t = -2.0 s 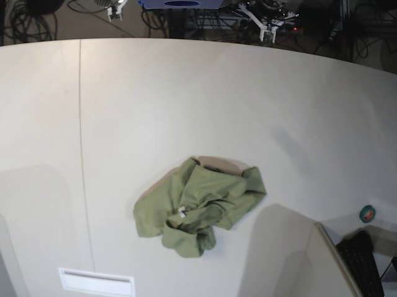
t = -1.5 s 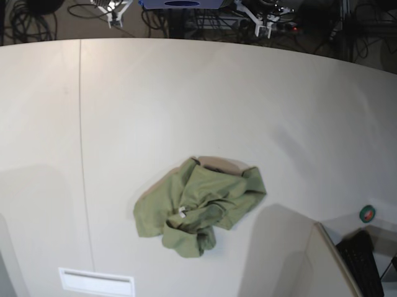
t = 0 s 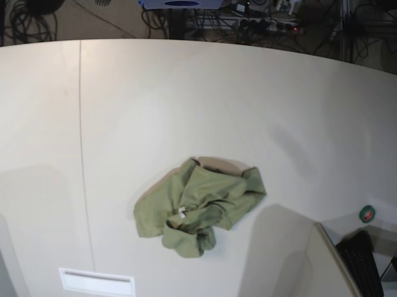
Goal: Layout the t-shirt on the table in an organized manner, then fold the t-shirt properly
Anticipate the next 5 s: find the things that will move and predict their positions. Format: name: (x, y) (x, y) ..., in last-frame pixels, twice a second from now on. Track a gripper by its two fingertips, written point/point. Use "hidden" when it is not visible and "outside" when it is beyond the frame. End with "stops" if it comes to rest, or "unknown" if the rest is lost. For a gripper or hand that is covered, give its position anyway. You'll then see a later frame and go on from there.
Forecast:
green t-shirt: (197, 204) (197, 204) (197, 204) (197, 204) (197, 204) (197, 204) (199, 203) (212, 198) (225, 192) (221, 209) (214, 225)
robot's left gripper: (278, 6)/(278, 6) (311, 57)/(311, 57) (310, 115)/(310, 115) (291, 138)/(268, 139) (301, 146)/(279, 147) (262, 162)/(239, 167) (234, 168)/(203, 175) (233, 161)/(233, 161) (268, 245)/(268, 245) (205, 290)/(205, 290) (210, 264)/(209, 264)
robot's right gripper: outside (79, 12)/(78, 12) (83, 122)/(83, 122) (146, 215)/(118, 216) (166, 238)/(140, 239) (127, 241)/(100, 243) (121, 211)/(95, 213) (106, 180)/(81, 183) (121, 174)/(95, 176) (132, 167)/(107, 170) (181, 207)/(161, 199)

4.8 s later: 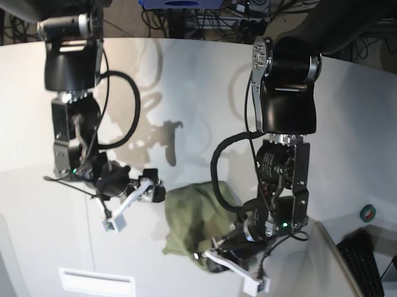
green t-shirt: (214, 225) (215, 222) (194, 200) (168, 179) (168, 171) (151, 154) (135, 137) (143, 142) (168, 159) (184, 170) (185, 170)
robot's left gripper: (212, 267)/(211, 267) (200, 239)/(199, 239) (144, 217)/(143, 217) (155, 267)/(154, 267) (138, 240)/(137, 240) (50, 152)/(48, 150) (141, 178)/(120, 164) (201, 141)/(201, 141) (185, 212)/(184, 212) (245, 240)/(245, 240) (367, 139)/(358, 146)
robot's right gripper: (161, 199)/(137, 198) (174, 209)/(155, 199) (149, 172)/(133, 165) (94, 147)/(78, 139) (97, 158)/(81, 150) (8, 138)/outside (26, 144)/(14, 131) (64, 161)/(64, 161) (152, 117)/(152, 117) (133, 166)/(133, 166) (200, 202)/(173, 204)

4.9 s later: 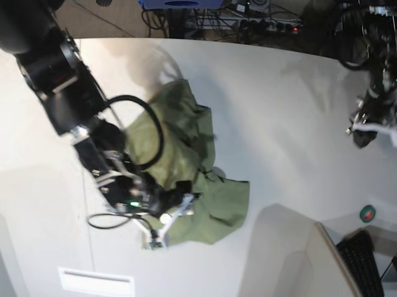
green t-shirt: (185, 170) (185, 171) (184, 171) (178, 167) (163, 164) (152, 161) (150, 159) (148, 158) (146, 158) (141, 157) (140, 157)
robot's left gripper: (362, 144)/(355, 149) (365, 134)/(356, 142) (362, 130)/(352, 137) (269, 160)/(256, 162) (170, 143)/(157, 140) (243, 155)/(229, 155) (325, 134)/(313, 137) (327, 129)/(315, 133) (298, 119)/(285, 121) (227, 138)/(213, 137) (167, 148)/(154, 146)
robot's right gripper: (184, 206)/(157, 206) (179, 208)/(153, 208) (170, 196)/(169, 196) (114, 184)/(112, 184) (34, 168)/(33, 166) (26, 121)/(25, 120) (74, 131)/(62, 125) (152, 131)/(122, 133) (136, 150)/(113, 155) (107, 176)/(107, 176) (106, 176)/(106, 176)

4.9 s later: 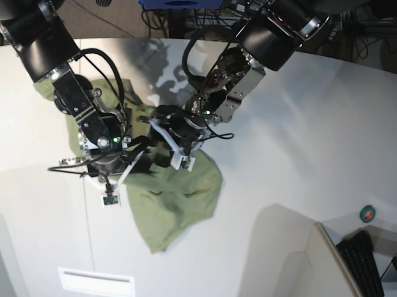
green t-shirt: (141, 157) (135, 156) (129, 150) (125, 141) (125, 141) (123, 140) (123, 140) (123, 140) (123, 140) (123, 140) (128, 138)
robot's left gripper: (163, 146)/(149, 143) (193, 160)/(180, 158) (232, 167)/(218, 166) (301, 173)/(289, 178) (280, 182)/(265, 186) (182, 182)/(154, 192) (174, 195)/(142, 211) (177, 198)/(147, 211) (159, 198)/(149, 200) (156, 219)/(156, 219) (161, 149)/(161, 149)
robot's right gripper: (107, 176)/(106, 176) (78, 204)/(78, 203) (44, 156)/(43, 155) (44, 154)/(44, 154) (69, 157)/(61, 155) (42, 149)/(34, 146) (34, 136)/(26, 133) (34, 129)/(27, 126) (37, 119)/(29, 117) (54, 131)/(45, 130) (55, 169)/(55, 168)

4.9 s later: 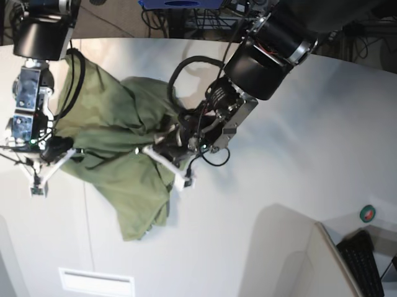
green t-shirt: (125, 140) (142, 132) (167, 124) (167, 124) (167, 124) (166, 125) (165, 130) (165, 136) (143, 155) (112, 212) (110, 233)
robot's left gripper: (155, 155)/(155, 155) (202, 134)/(202, 134) (221, 146)/(219, 147) (225, 152)/(203, 169) (202, 175)/(179, 191) (180, 196)/(179, 196) (157, 238)/(157, 239) (162, 248)/(162, 249) (162, 250)/(161, 251) outside (203, 245)/(203, 246)
robot's right gripper: (52, 164)/(50, 164) (59, 157)/(59, 157) (77, 156)/(77, 156) (83, 141)/(76, 141) (81, 132)/(74, 132) (62, 96)/(48, 95) (98, 116)/(72, 117) (110, 112)/(86, 111) (88, 116)/(87, 116) outside (35, 168)/(34, 168)

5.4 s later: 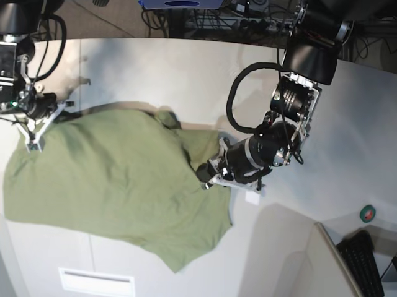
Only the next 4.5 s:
green t-shirt: (127, 182) (128, 174) (128, 173) (137, 167) (145, 160) (148, 158) (149, 160) (142, 162) (131, 164) (131, 165)
robot's left gripper: (201, 177)/(201, 177) (244, 156)/(217, 173) (190, 192)/(190, 192) (205, 154)/(205, 154) (161, 111)/(161, 110) (240, 212)/(240, 212) (254, 179)/(254, 178) (244, 138)/(244, 138) (226, 202)/(226, 202) (220, 176)/(220, 176)
robot's right gripper: (52, 119)/(51, 119) (47, 105)/(26, 103) (29, 122)/(29, 122) (30, 127)/(30, 127) (69, 173)/(69, 173) (94, 160)/(93, 160) (101, 122)/(101, 122) (78, 154)/(78, 154) (78, 135)/(78, 135) (60, 139)/(59, 139)

